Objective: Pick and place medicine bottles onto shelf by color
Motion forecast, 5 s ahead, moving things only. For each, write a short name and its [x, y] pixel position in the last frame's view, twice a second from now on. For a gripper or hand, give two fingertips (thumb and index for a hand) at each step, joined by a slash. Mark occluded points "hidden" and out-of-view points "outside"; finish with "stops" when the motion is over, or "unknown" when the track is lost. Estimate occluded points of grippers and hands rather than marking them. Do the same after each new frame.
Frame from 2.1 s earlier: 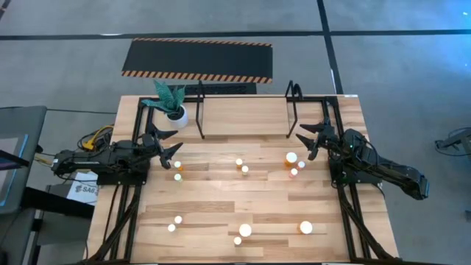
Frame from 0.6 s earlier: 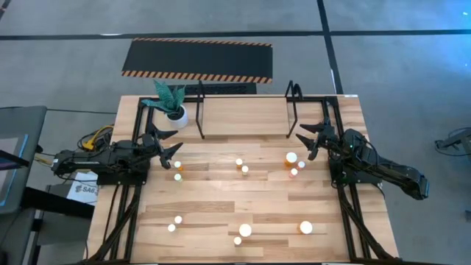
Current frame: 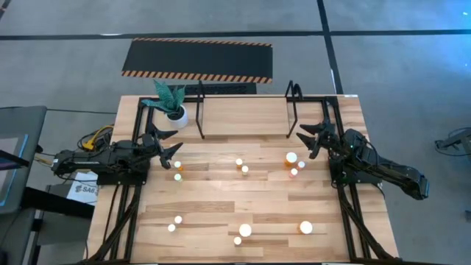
robot's right gripper: [297, 133]/[300, 125] [297, 133]/[297, 131] [297, 134]/[297, 131] [297, 133]/[298, 129] [299, 133]/[301, 129] [296, 145]/[302, 144] [290, 159]/[299, 155] [289, 163]/[297, 159] [284, 163]/[298, 155] [283, 165]/[295, 156] [283, 163]/[292, 156]

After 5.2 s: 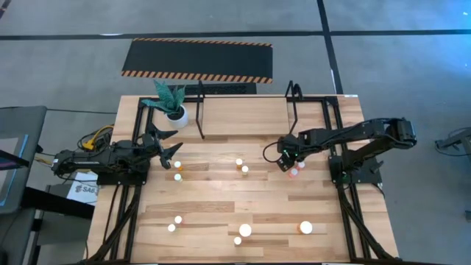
large orange medicine bottle: hidden hidden [292, 160] hidden hidden hidden [271, 105] [268, 106] [270, 103] stops
gloved human hand: outside outside outside outside outside outside [276, 248]/[279, 232] [274, 246]/[276, 231] [277, 238]/[280, 224] [280, 235]/[283, 220] [279, 235]/[282, 220]
robot's right gripper: [283, 163]/[292, 156] [284, 165]/[291, 159] [281, 161]/[285, 152] [279, 147]/[278, 137] [275, 123]/[275, 113] [274, 116]/[273, 107] [270, 110]/[269, 101] [267, 113]/[266, 104] [269, 107]/[269, 99] stops

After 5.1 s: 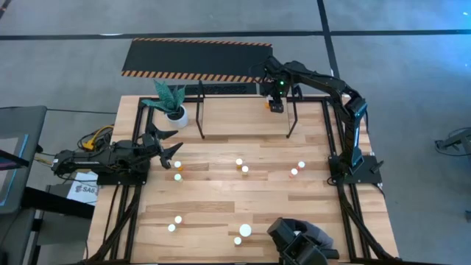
gloved human hand: [279, 236]/[282, 220] [280, 235]/[284, 219] [282, 234]/[288, 217] [298, 252]/[302, 238] outside outside outside outside outside outside outside
robot's right gripper: [268, 107]/[268, 98] [268, 108]/[268, 97] [270, 106]/[272, 93] [277, 108]/[280, 93] [284, 142]/[293, 128] [295, 161]/[311, 158] [296, 166]/[310, 163] [295, 166]/[307, 164] [294, 167]/[304, 165] [295, 166]/[301, 165] [292, 162]/[298, 161]

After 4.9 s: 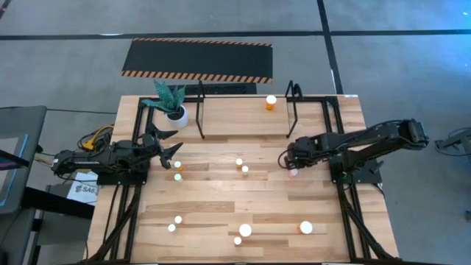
gloved human hand: outside outside outside outside [255, 260]/[266, 252] [252, 244]/[260, 233] [255, 239]/[262, 224] [257, 234]/[264, 214] stops
robot's right gripper: [294, 164]/[300, 163] [286, 154]/[290, 152] [270, 144]/[273, 140] [261, 137]/[262, 132] [257, 119]/[257, 115] [256, 113]/[255, 108] [256, 108]/[255, 103] stops

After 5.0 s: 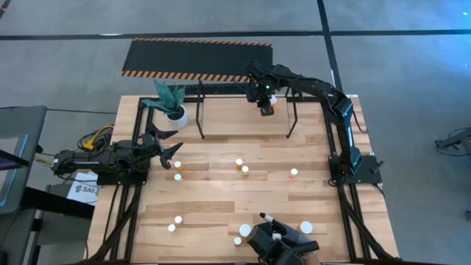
gloved human hand: [257, 233]/[261, 214] [256, 233]/[260, 215] [256, 234]/[259, 217] [255, 235]/[259, 218] [255, 236]/[261, 220] [256, 234]/[261, 219] [257, 234]/[262, 219] [257, 234]/[262, 219] [258, 234]/[263, 219] [261, 236]/[268, 219] [265, 237]/[274, 221]
robot's right gripper: [257, 108]/[255, 103] [257, 109]/[255, 103] [256, 109]/[255, 103] [255, 110]/[254, 104] [255, 109]/[253, 104] [256, 109]/[255, 103] [256, 109]/[255, 104] [256, 110]/[254, 103] [257, 110]/[254, 102] [259, 107]/[257, 97] [265, 105]/[264, 94]

